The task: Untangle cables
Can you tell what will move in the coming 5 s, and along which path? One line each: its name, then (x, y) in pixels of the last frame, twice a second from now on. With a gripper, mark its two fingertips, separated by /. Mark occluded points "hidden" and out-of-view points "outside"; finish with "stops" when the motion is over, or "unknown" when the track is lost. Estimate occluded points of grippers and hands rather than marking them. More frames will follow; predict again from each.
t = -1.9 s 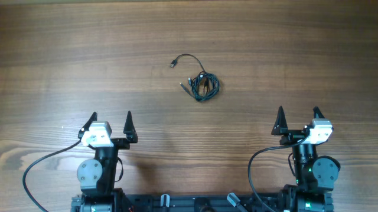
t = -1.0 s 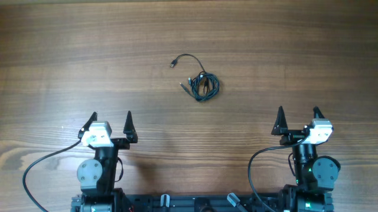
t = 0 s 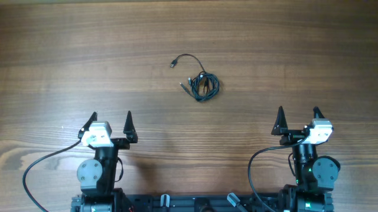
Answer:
robot's left gripper: (97, 113)/(129, 112) (98, 110)/(130, 111) (103, 113)/(131, 111) (106, 108)/(133, 101) (125, 108)/(148, 102) (138, 90)/(163, 85) (179, 97)/(204, 95) (184, 92)/(209, 90) (184, 91)/(209, 89) (188, 90)/(208, 86) (191, 79)/(206, 80)

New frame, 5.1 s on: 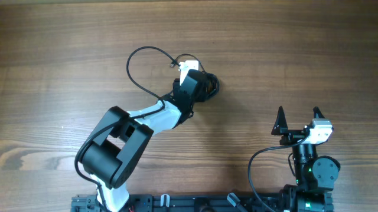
tangled black cables: (201, 83) (194, 84) (188, 95) (182, 106) (182, 107) (182, 107) (172, 94) (184, 98) (188, 96) (191, 94) (187, 106)
robot's left gripper: (188, 80)/(203, 81) (188, 87)/(189, 87) (164, 99)/(183, 91) (172, 99)/(190, 100) (169, 96)/(185, 98) (178, 103)/(181, 103) (165, 92)/(165, 92) (178, 93)/(178, 93) (190, 97)/(190, 97) (182, 89)/(182, 89) (177, 99)/(177, 99)
robot's right gripper: (281, 108)/(313, 108) (281, 108)/(313, 108) (281, 108)/(313, 109) (281, 108)/(313, 109) (281, 108)/(313, 109) (281, 108)/(313, 109) (274, 109)/(298, 108) (248, 121)/(260, 117) (196, 119)/(206, 114) (201, 113)/(209, 115) (217, 103)/(227, 99)

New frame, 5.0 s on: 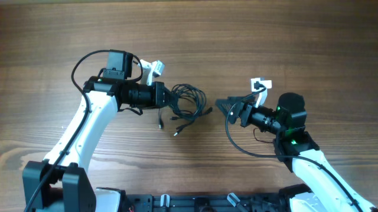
tangled black cables: (187, 106) (197, 117) (203, 108) (210, 100) (201, 110) (193, 107) (187, 104) (194, 105) (170, 90) (182, 111) (206, 122)
robot's left gripper: (177, 99)/(177, 99) (192, 109)/(192, 109) (193, 101)/(205, 109) (195, 102)/(212, 97) (195, 103)/(205, 106) (179, 97)/(179, 97) (185, 98)/(185, 98) (193, 103)/(193, 103) (160, 93)/(160, 93) (169, 100)/(169, 100) (195, 115)/(195, 115)
robot's right gripper: (217, 103)/(227, 99) (206, 112)/(215, 108) (214, 104)/(215, 104) (223, 93)/(223, 93) (214, 106)/(214, 106) (223, 104)/(230, 95) (191, 118)/(205, 105) (204, 109)/(204, 109) (233, 107)/(237, 110) (207, 109)/(217, 103) (205, 118)/(213, 108)

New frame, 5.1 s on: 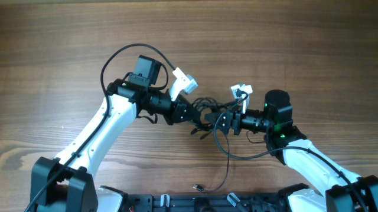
tangled black cables: (211, 124) (213, 112) (217, 105) (217, 105) (218, 103) (216, 104) (215, 107) (213, 101) (212, 96) (215, 99) (215, 98)
robot's left gripper: (200, 114)/(200, 114) (200, 100)/(208, 97) (197, 106)/(206, 100) (209, 106)/(213, 103) (204, 82)/(204, 82) (179, 79)/(186, 68) (193, 108)/(214, 93) (198, 101)/(198, 101) (156, 79)/(156, 78) (178, 97)/(196, 80) (196, 91)/(196, 91)
robot's right gripper: (207, 116)/(212, 110) (218, 101)/(218, 101) (219, 100)/(220, 100) (219, 100)/(219, 100) (222, 99)/(222, 99) (225, 103)/(226, 103) (219, 104)/(220, 104) (223, 108)/(224, 108) (230, 100)/(231, 100) (229, 99)/(229, 99) (239, 104)/(239, 104)

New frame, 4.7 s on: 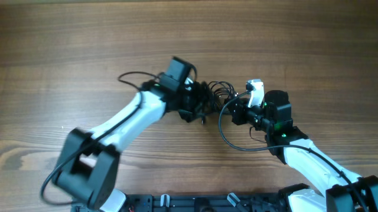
tangled black cables: (216, 99) (215, 97) (213, 104) (210, 111) (193, 102) (178, 97) (178, 112) (171, 114) (168, 114) (170, 111) (176, 109)
robot's left gripper: (204, 112)/(218, 98) (177, 80)/(177, 80) (184, 89)/(202, 95) (205, 99)/(217, 107) (173, 75)/(173, 75) (180, 92)/(181, 92) (157, 87)/(170, 86) (125, 81)/(147, 65) (129, 114)/(148, 96) (152, 127)/(162, 118) (163, 117)/(168, 114)
robot's right gripper: (226, 101)/(226, 101) (239, 102)/(239, 102) (224, 105)/(224, 105) (222, 110)/(222, 110) (214, 111)/(221, 108) (189, 101)/(209, 95) (226, 94)/(248, 100) (189, 116)/(202, 108) (165, 120)/(169, 116) (173, 110)/(174, 110) (190, 76)/(190, 76)

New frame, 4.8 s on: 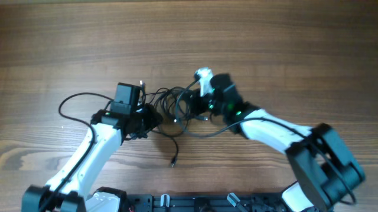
tangled black cables: (173, 109) (181, 108) (189, 107) (195, 107) (198, 107) (201, 107) (200, 108) (192, 109) (181, 108) (175, 110) (169, 112)
robot's left gripper: (152, 125)/(162, 118) (170, 110)/(173, 109) (139, 110)/(139, 110) (154, 107)/(165, 97) (168, 108)/(183, 98) (172, 109)/(187, 100) (185, 106)/(205, 98) (189, 107)/(189, 107) (131, 109)/(131, 109) (95, 116)/(95, 116) (92, 118)/(92, 118)
robot's right gripper: (183, 94)/(183, 94) (235, 56)/(235, 56) (329, 72)/(334, 78) (234, 87)/(244, 91) (217, 100)/(221, 101) (218, 103)/(218, 103) (206, 101)/(206, 101) (209, 102)/(209, 102) (275, 96)/(275, 96) (358, 57)/(358, 57) (334, 52)/(334, 52)

